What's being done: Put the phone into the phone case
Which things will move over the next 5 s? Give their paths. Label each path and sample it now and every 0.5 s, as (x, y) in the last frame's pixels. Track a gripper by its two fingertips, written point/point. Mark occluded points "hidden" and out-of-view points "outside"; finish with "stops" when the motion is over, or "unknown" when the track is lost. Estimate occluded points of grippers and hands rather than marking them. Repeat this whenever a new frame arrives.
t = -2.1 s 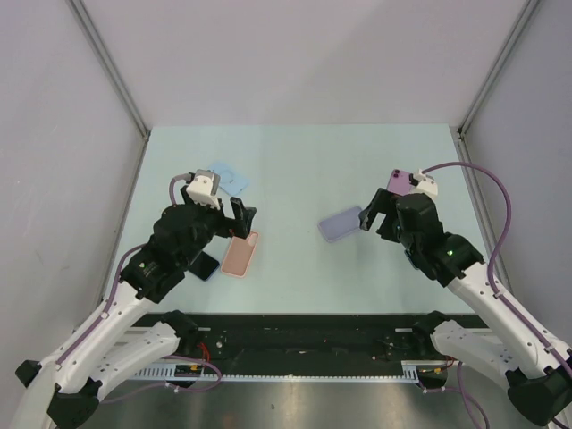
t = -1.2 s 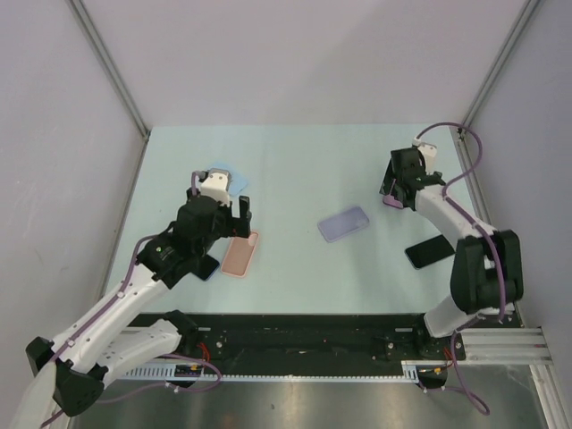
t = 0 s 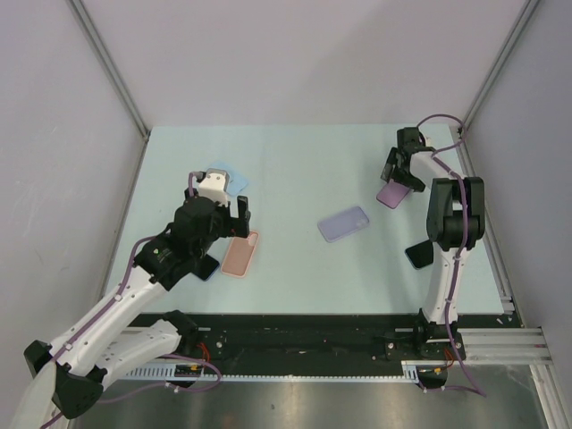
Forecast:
purple phone with black screen: (397, 190) (394, 189) (393, 189) (393, 189) (393, 200) (392, 223) (367, 257) (334, 261) (316, 261) (310, 259) (305, 256)
robot's left gripper: (215, 207)/(248, 212) (215, 207)/(248, 212) (215, 207)/(248, 212) (216, 207)/(249, 212) (218, 208)/(251, 214) (230, 212)/(261, 217) (251, 222)/(276, 223) (276, 231)/(296, 230) (299, 240)/(308, 239) (308, 243)/(308, 242) (301, 236)/(302, 236)
robot's right gripper: (390, 182)/(414, 190) (385, 181)/(409, 191) (382, 179)/(407, 188) (384, 185)/(408, 195) (386, 187)/(405, 194) (388, 217)/(408, 224) (357, 255)/(379, 258) (322, 268)/(343, 267) (306, 263)/(325, 259) (307, 262)/(328, 257) (299, 268)/(319, 263)

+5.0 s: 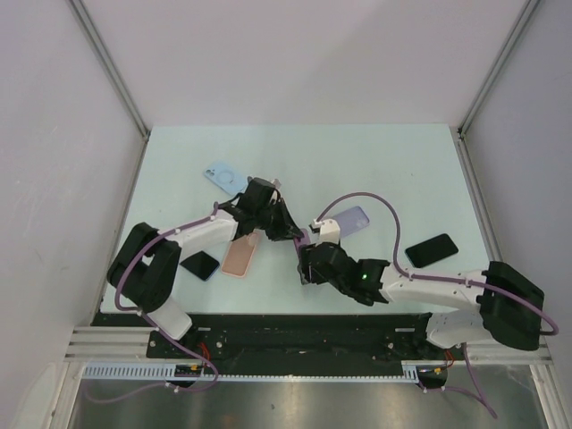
purple phone with black screen: (305, 256) hidden hidden (317, 256) (328, 252) (334, 250) (335, 250) (338, 254) (330, 258) (310, 264) (300, 269)
pink phone case: (240, 253) (240, 253) (240, 253) (240, 253) (240, 253) (240, 253) (249, 254) (290, 270) (295, 272) stops
robot's left gripper: (301, 236)/(302, 235) (299, 240)/(299, 239) (288, 233)/(307, 223) (229, 213)/(250, 206) (224, 238)/(238, 237) (227, 243)/(234, 243) (237, 246)/(237, 246) (280, 264)/(280, 264) (280, 250)/(281, 250) (275, 266)/(275, 266) (280, 272)/(280, 272)
robot's right gripper: (300, 267)/(319, 262) (298, 269)/(308, 266) (308, 267)/(308, 267) (323, 267)/(323, 267) (334, 260)/(334, 260) (339, 258)/(339, 258) (339, 257)/(340, 257) (342, 262)/(342, 262) (333, 265)/(334, 265) (312, 271)/(312, 271) (304, 275)/(304, 275)

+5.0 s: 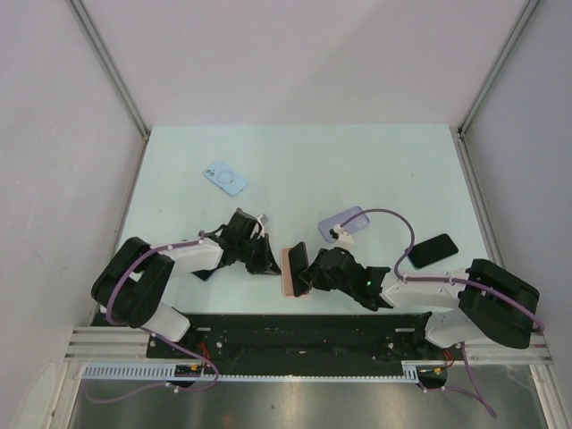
robot's left gripper: (281, 272)/(281, 272) (282, 274)/(282, 274) (282, 274)/(282, 274) (278, 264)/(290, 261) (282, 264)/(284, 264) (282, 270)/(282, 270) (288, 273)/(288, 273) (289, 274)/(289, 274) (280, 273)/(284, 272) (278, 269)/(289, 267) (283, 272)/(292, 270)
robot's right gripper: (303, 275)/(303, 275) (297, 275)/(297, 275) (298, 274)/(300, 275) (310, 275)/(318, 276) (319, 270)/(326, 271) (330, 260)/(330, 260) (317, 264)/(317, 264) (316, 264)/(316, 264) (316, 261)/(317, 261) (317, 266)/(319, 266) (313, 272)/(316, 272)

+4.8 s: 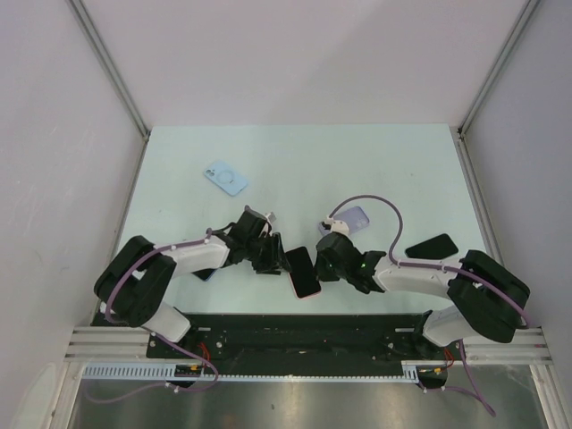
purple phone with black screen: (302, 272) (302, 272) (303, 272) (303, 272) (302, 272) (301, 272) (300, 272) (300, 272) (303, 255) (305, 243) (309, 255)
pink phone case: (302, 273) (302, 273) (303, 273) (303, 273) (302, 273) (301, 273) (300, 273) (300, 273) (303, 255) (305, 243) (309, 255)
robot's left gripper: (281, 272)/(291, 270) (286, 273)/(293, 271) (288, 274)/(292, 273) (289, 274)/(292, 273) (289, 274)/(292, 273) (289, 274)/(292, 274) (289, 275)/(292, 274) (284, 275)/(293, 273) (290, 251)/(300, 249) (300, 250)/(302, 250) (305, 261)/(305, 261)
robot's right gripper: (314, 272)/(315, 272) (312, 268)/(324, 268) (304, 273)/(320, 273) (300, 273)/(315, 274) (302, 271)/(312, 275) (302, 271)/(308, 275) (305, 273)/(306, 274) (306, 274)/(306, 274) (309, 251)/(309, 251) (311, 248)/(312, 248) (311, 248)/(314, 249)

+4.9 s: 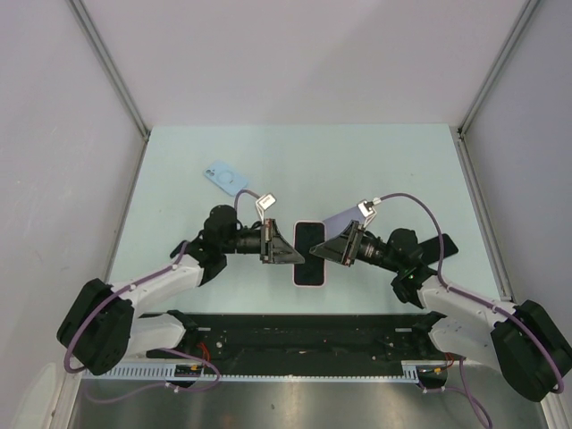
purple phone with black screen: (309, 254) (310, 264) (312, 265) (308, 249) (304, 237) (304, 238) (307, 241) (302, 259) (301, 265) stops
pink phone case: (309, 254) (310, 264) (312, 265) (308, 249) (304, 237) (304, 238) (307, 241) (302, 259) (301, 265) stops
robot's left gripper: (304, 259)/(305, 259) (304, 270)/(305, 270) (306, 269)/(306, 269) (301, 250)/(301, 250) (300, 243)/(300, 243) (300, 243)/(301, 243) (301, 246)/(302, 246) (295, 268)/(296, 267) (298, 269)/(299, 268) (279, 268)/(297, 262) (225, 211)/(251, 196)
robot's right gripper: (311, 249)/(313, 250) (319, 238)/(320, 239) (320, 239)/(323, 240) (319, 248)/(326, 248) (318, 259)/(320, 259) (316, 258)/(318, 260) (319, 262)/(319, 262) (325, 246)/(339, 249) (333, 253)/(351, 259) (338, 253)/(357, 261) (341, 255)/(362, 264)

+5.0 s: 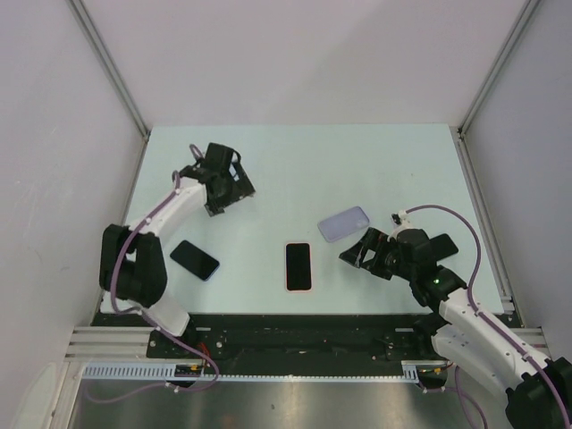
light blue phone case: (225, 178) (225, 178) (227, 179) (228, 180) (230, 184) (231, 187) (232, 187) (232, 187) (232, 187) (232, 199) (251, 224)
robot's left gripper: (224, 210)/(250, 195) (209, 187)/(231, 172) (216, 186)/(237, 171) (219, 187)/(237, 175) (234, 213)/(248, 204) (217, 212)/(241, 197) (215, 200)/(236, 184) (222, 198)/(243, 183) (224, 200)/(245, 186) (226, 208)/(244, 197) (247, 237)/(264, 224)
robot's right gripper: (341, 255)/(362, 264) (341, 257)/(363, 264) (343, 257)/(365, 264) (345, 254)/(366, 262) (342, 252)/(361, 260) (321, 249)/(339, 255) (326, 253)/(345, 256) (331, 256)/(352, 258) (338, 256)/(359, 257) (339, 257)/(361, 259) (332, 244)/(350, 250)

